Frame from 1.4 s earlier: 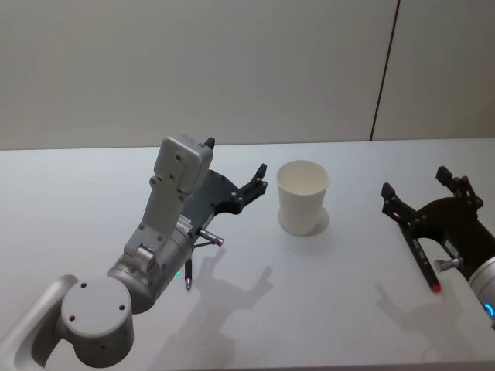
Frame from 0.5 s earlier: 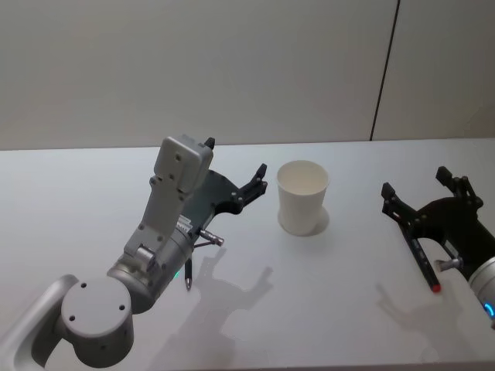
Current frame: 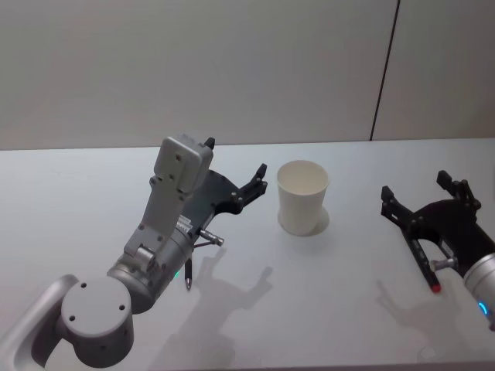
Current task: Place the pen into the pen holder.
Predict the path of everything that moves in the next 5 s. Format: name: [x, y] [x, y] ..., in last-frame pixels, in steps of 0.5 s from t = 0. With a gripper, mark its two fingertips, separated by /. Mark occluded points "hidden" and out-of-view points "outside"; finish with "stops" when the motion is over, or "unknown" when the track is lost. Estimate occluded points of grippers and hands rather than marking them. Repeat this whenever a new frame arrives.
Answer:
black marker with red ends: [418, 253] [418, 253] [418, 253] [418, 253] [418, 253] [418, 253] [418, 253] [418, 253] [418, 253] [419, 249] [419, 243]
robot's right gripper: [384, 192]/[437, 176] [398, 189]/[451, 175] [409, 192]/[461, 181] [402, 201]/[450, 193] [392, 206]/[438, 200] [390, 211]/[435, 207] [391, 215]/[435, 211] [390, 218]/[433, 214] [395, 223]/[423, 220] [406, 228]/[415, 227] [407, 223]/[415, 222]

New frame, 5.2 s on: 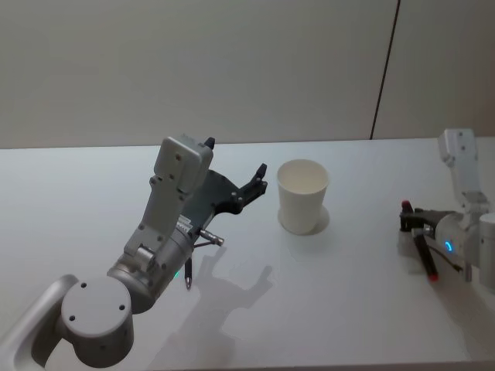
black marker with red ends: [419, 240] [406, 209] [392, 179] [379, 148] [340, 122] [314, 121] [302, 132] [298, 155] [293, 179] [301, 180] [301, 181]
robot's right gripper: [406, 214]/[414, 213] [403, 186]/[412, 185] [393, 150]/[402, 149] [365, 113]/[374, 111] [328, 89]/[337, 86] [300, 90]/[309, 87] [290, 99]/[298, 95] [288, 105]/[296, 102] [280, 116]/[302, 107] [273, 124]/[315, 105] [280, 120]/[323, 102]

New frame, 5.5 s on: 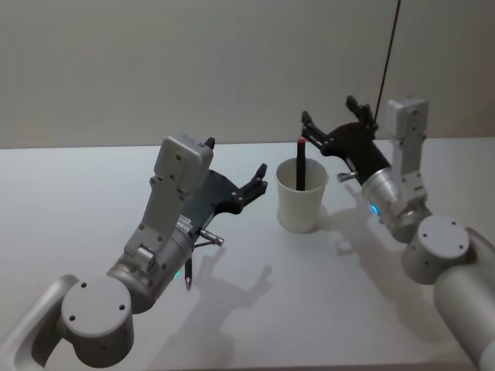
robot's left gripper: [210, 143]/[260, 169] [210, 143]/[260, 169] [210, 143]/[260, 169] [210, 143]/[260, 169] [210, 143]/[260, 169] [209, 153]/[258, 177] [201, 173]/[249, 192] [190, 208]/[237, 222] [177, 238]/[222, 252] [167, 248]/[211, 260] [161, 249]/[204, 258]
robot's right gripper: [304, 115]/[347, 100] [341, 124]/[386, 109] [375, 146]/[421, 129] [401, 166]/[449, 149] [411, 177]/[458, 158] [414, 180]/[461, 161] stops

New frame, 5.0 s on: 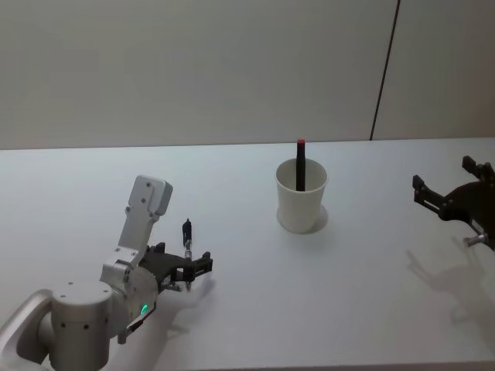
black and clear ballpoint pen: [188, 254] [188, 254] [188, 254] [188, 254] [189, 255] [185, 247] [180, 222] [199, 194] [235, 177] [271, 159] [316, 160]
robot's left gripper: [161, 249]/[204, 258] [161, 250]/[204, 257] [164, 254]/[204, 260] [174, 262]/[196, 265] [180, 269]/[187, 270] [173, 266]/[179, 267] [163, 238]/[170, 240] [176, 211]/[183, 214] [206, 189]/[213, 193] [247, 177]/[252, 183] [284, 177]/[288, 183]

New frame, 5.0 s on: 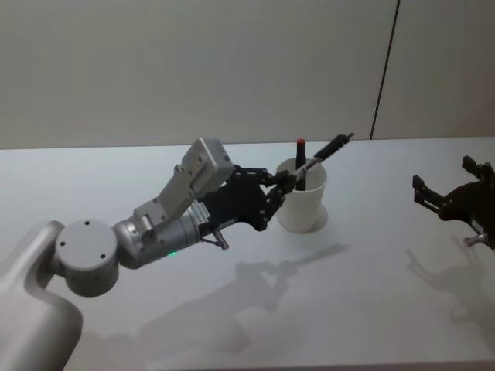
black and clear ballpoint pen: [316, 160] [343, 172] [350, 176] [353, 178] stops
robot's left gripper: [284, 177]/[288, 183] [307, 186]/[311, 193] [314, 191]/[318, 198] stops
robot's right gripper: [415, 181]/[462, 162] [415, 181]/[462, 162] [415, 181]/[462, 162] [415, 180]/[463, 162] [416, 184]/[460, 168] [412, 194]/[449, 180] [401, 193]/[433, 184] [380, 187]/[411, 182] [368, 172]/[397, 174] [357, 166]/[384, 172] [353, 165]/[369, 170]

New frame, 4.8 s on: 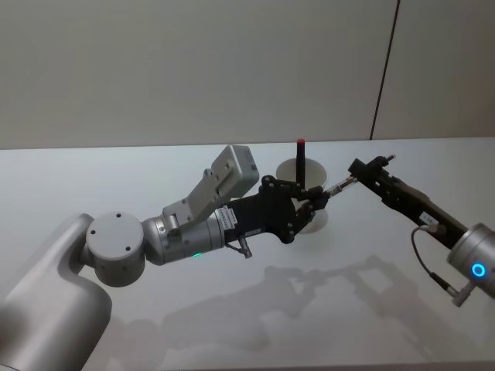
black and clear ballpoint pen: [353, 179] [353, 179] [353, 177] [351, 180] [351, 170] [352, 156] [344, 137] [331, 130] [316, 133] [304, 142] [306, 174]
robot's left gripper: [318, 193]/[321, 200] [318, 193]/[321, 200] [318, 193]/[321, 200] [316, 184]/[328, 207] [311, 175]/[333, 217] stops
robot's right gripper: [353, 166]/[374, 171] [357, 165]/[365, 168] [360, 164]/[364, 166] [361, 162]/[365, 164] [362, 159]/[366, 160] [362, 136]/[367, 136] [352, 113]/[357, 112] [334, 106]/[339, 104] [315, 110]/[320, 108] [302, 121]/[306, 119] [288, 133]/[304, 124]

